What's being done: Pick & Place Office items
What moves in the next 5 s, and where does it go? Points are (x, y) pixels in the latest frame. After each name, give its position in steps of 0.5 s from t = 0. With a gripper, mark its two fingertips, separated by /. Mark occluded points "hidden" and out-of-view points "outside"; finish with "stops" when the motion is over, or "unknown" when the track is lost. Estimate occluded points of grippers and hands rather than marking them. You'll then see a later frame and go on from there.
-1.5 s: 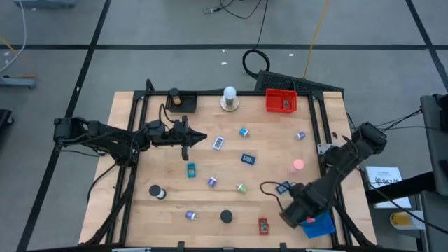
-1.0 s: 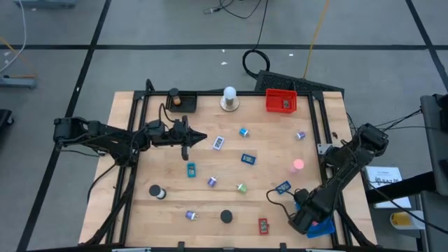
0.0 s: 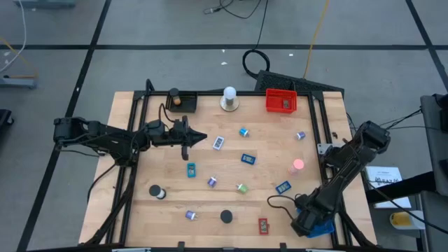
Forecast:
robot's left gripper: (207, 136)/(207, 136) (207, 136)/(207, 137) (207, 136)/(207, 137) (210, 138)/(210, 139) (207, 141)/(208, 142) (205, 146)/(205, 146) (203, 146)/(203, 147) (205, 154)/(205, 155) (202, 158)/(202, 159) (185, 142)/(189, 151) (183, 136)/(185, 147)
robot's right gripper: (313, 231)/(320, 226) (282, 193)/(282, 193) (252, 154)/(252, 154) (249, 134)/(249, 134) stops

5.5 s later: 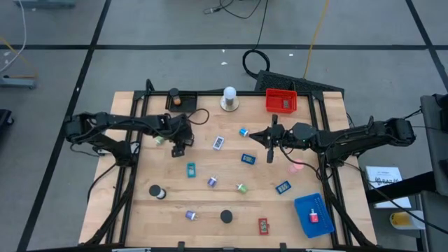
black rectangular block: hidden hidden hidden hidden hidden hidden (205, 139) (216, 139) (227, 139) (233, 137) (235, 134)
robot's left gripper: (185, 135)/(186, 146) (185, 138)/(185, 145) (186, 143)/(186, 145) (188, 137)/(189, 146) (185, 139)/(185, 147) (186, 137)/(187, 143) (209, 134)/(210, 142) (229, 141)/(229, 148) (231, 140)/(231, 147) stops
robot's right gripper: (249, 135)/(249, 135) (249, 135)/(249, 135) (249, 135)/(249, 135) (249, 135)/(249, 135) (249, 135)/(249, 135) (249, 135)/(249, 135) (249, 133)/(250, 133) (240, 140)/(242, 133) (234, 144)/(235, 130) (227, 141)/(228, 132) (228, 139)/(228, 133)

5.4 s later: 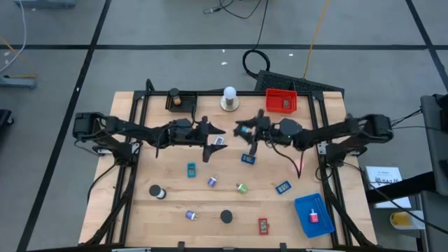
black rectangular block: (237, 131) hidden hidden hidden (279, 102) stops
robot's left gripper: (226, 133)/(227, 146) (223, 143)/(223, 148) (223, 143)/(224, 147) (223, 143)/(223, 147) (223, 143)/(223, 147) (222, 141)/(222, 145) (218, 140)/(219, 143) (215, 148)/(217, 151) (220, 146)/(220, 146) (218, 140)/(218, 141) (218, 141)/(218, 142)
robot's right gripper: (235, 127)/(237, 121) (272, 91)/(278, 90) (274, 95)/(279, 94) (275, 99)/(280, 99) (276, 99)/(284, 98) (278, 97)/(280, 96) (259, 113)/(259, 113) (255, 124)/(255, 124) (259, 124)/(259, 124) (283, 114)/(283, 114) (301, 133)/(303, 124)

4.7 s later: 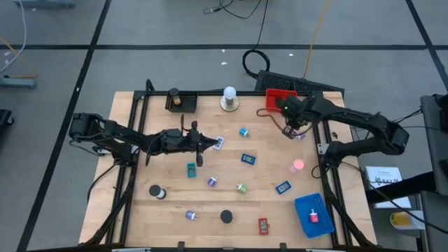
purple plug charger: (301, 135) hidden hidden hidden hidden hidden hidden hidden (310, 224) stops
robot's right gripper: (291, 123)/(293, 121) (303, 136)/(303, 125) (303, 138)/(301, 129) (303, 139)/(303, 134) (297, 138)/(300, 133) (292, 176)/(296, 172) (302, 211)/(307, 208) (307, 221)/(312, 219) (307, 225)/(314, 223) (311, 226)/(316, 224) (312, 213)/(313, 213)

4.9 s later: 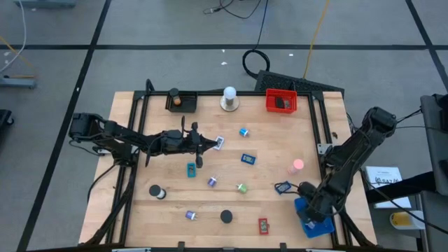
dark blue rectangular block: (248, 159) (248, 159) (248, 159) (248, 159) (248, 159) (248, 159) (248, 159) (248, 156) (254, 137) (265, 109) hidden
robot's right gripper: (313, 213)/(313, 213) (314, 216)/(314, 216) (312, 218)/(312, 218) (275, 185)/(275, 185) (246, 158)/(248, 155) (244, 162)/(248, 153) (245, 163)/(248, 155) (247, 161)/(249, 156) (251, 137)/(255, 132) (264, 104)/(269, 102) (269, 94)/(275, 94)

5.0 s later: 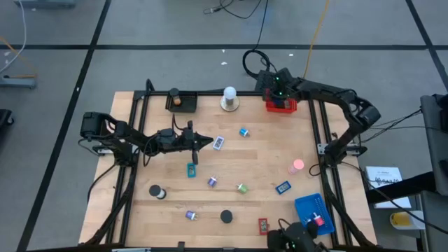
robot's left gripper: (213, 139)/(214, 140) (213, 139)/(214, 140) (213, 139)/(214, 140) (213, 138)/(213, 139) (216, 139)/(217, 140) (223, 148)/(223, 148) (219, 158)/(220, 159) (219, 162)/(219, 162) (210, 171)/(215, 178) (209, 177)/(216, 185) (209, 179)/(212, 184)
robot's right gripper: (269, 94)/(275, 94) (268, 99)/(274, 99) (267, 101)/(274, 101) (270, 98)/(275, 96) (265, 109)/(265, 109) (267, 115)/(267, 115) (265, 126)/(265, 126) stops

